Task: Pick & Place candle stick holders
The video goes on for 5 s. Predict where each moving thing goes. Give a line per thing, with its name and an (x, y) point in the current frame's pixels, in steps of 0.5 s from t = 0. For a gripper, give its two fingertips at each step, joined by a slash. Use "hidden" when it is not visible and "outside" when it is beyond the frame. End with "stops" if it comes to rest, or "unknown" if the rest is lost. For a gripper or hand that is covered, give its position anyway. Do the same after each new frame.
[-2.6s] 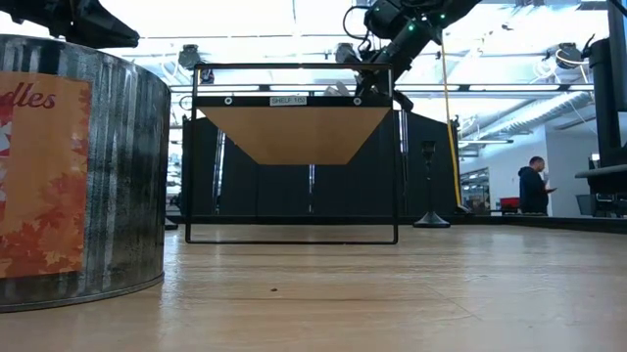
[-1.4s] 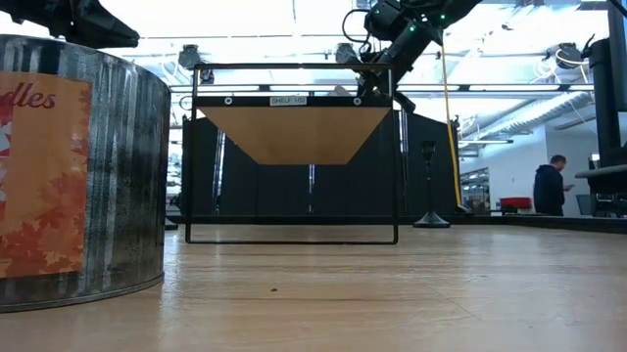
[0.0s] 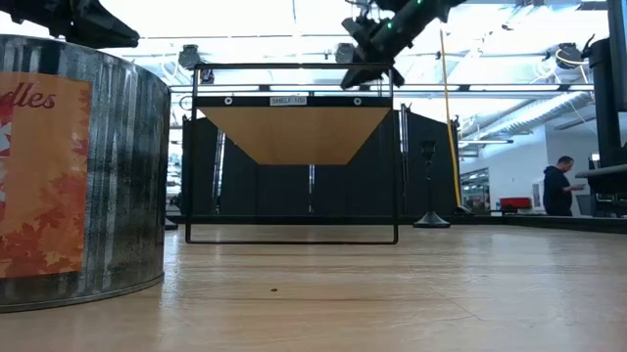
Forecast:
robot's right gripper: (342, 86)/(342, 87) (328, 84)/(328, 84) (325, 108)/(325, 108) (326, 95)/(326, 95) (360, 104)/(360, 104) (350, 114)/(350, 114) (341, 106)/(341, 106) (320, 112)/(320, 112) (320, 111)/(320, 111) (317, 79)/(317, 79) (366, 50)/(366, 50)

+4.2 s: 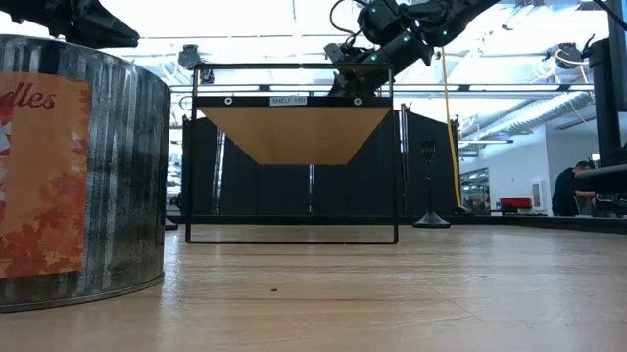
robot's left gripper: (140, 46)/(141, 40) (140, 45)/(141, 39) (143, 41)/(144, 33) (171, 39)/(171, 30) (188, 6)/outside outside (85, 33)/(96, 16) (97, 56)/(108, 41) (78, 59)/(89, 44) (111, 69)/(122, 56) (102, 78)/(115, 66)
robot's right gripper: (319, 110)/(319, 110) (332, 60)/(332, 60) (383, 47)/(383, 47) (430, 43)/(430, 43) (459, 43)/(459, 43) (460, 60)/(460, 60) stops

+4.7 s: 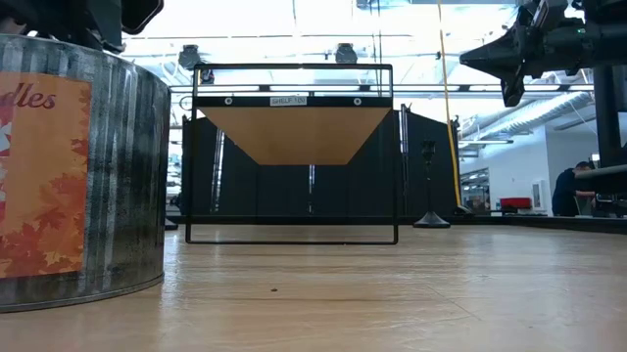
metal tin with orange label: (78, 173) (78, 173) (78, 173) (78, 173) (78, 173) (78, 173) (78, 173) (78, 173) (78, 173) (88, 160) (116, 119)
robot's left gripper: (109, 70)/(121, 57) (102, 78)/(114, 67) (84, 99)/(98, 90) (100, 91)/(138, 50) (72, 79)/(117, 21) (20, 162)/(73, 118) (37, 172)/(91, 131) (33, 174)/(86, 135) (23, 179)/(76, 144) (61, 163)/(71, 156) (92, 130)/(93, 129)

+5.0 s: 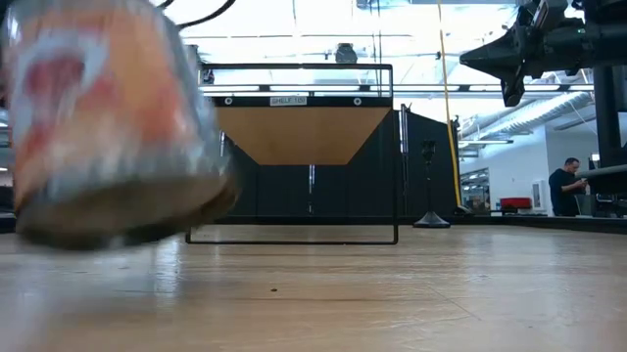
metal tin with orange label: (116, 119) (203, 69) (291, 19) (298, 49) (294, 78) (294, 98) (293, 99) (294, 107) stops
robot's left gripper: (92, 130)/(93, 129) outside outside (274, 51)/(274, 51) (273, 79)/(273, 79) (273, 99)/(273, 99) (276, 98)/(276, 98) (279, 106)/(279, 106) (281, 107)/(283, 106) (286, 100)/(287, 99) (295, 62)/(295, 62)

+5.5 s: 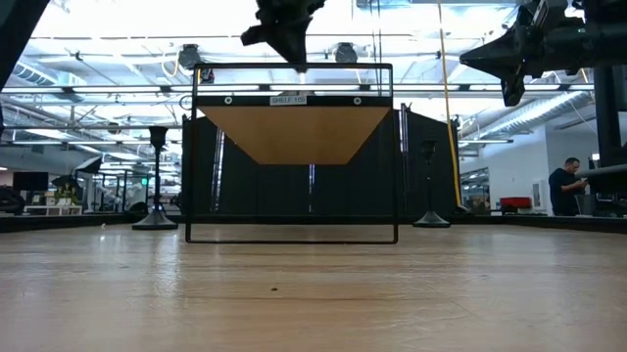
robot's left gripper: (300, 73)/(301, 73) (296, 104)/(296, 104) (292, 110)/(292, 110) (281, 62)/(282, 62) (201, 74)/(203, 74) (152, 111)/(156, 112) (138, 119)/(156, 123) (141, 120)/(160, 123) (130, 128)/(149, 132) (139, 132)/(158, 135) (140, 132)/(159, 134)

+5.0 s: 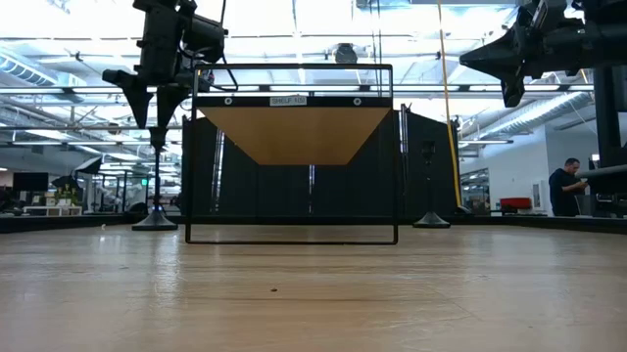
black candlestick holder: (156, 179) (156, 179) (156, 179) (155, 179) (155, 179) (155, 179) (155, 179) (156, 179) (157, 179) (158, 168) (163, 140)
robot's left gripper: (140, 132)/(159, 134) (140, 132)/(159, 133) (135, 131)/(155, 133) (132, 124)/(151, 126) (131, 123)/(150, 126) (130, 116)/(151, 117) (131, 130)/(151, 131) (137, 137)/(157, 138) (145, 149)/(155, 149) (157, 147)/(159, 147) (143, 103)/(145, 103)

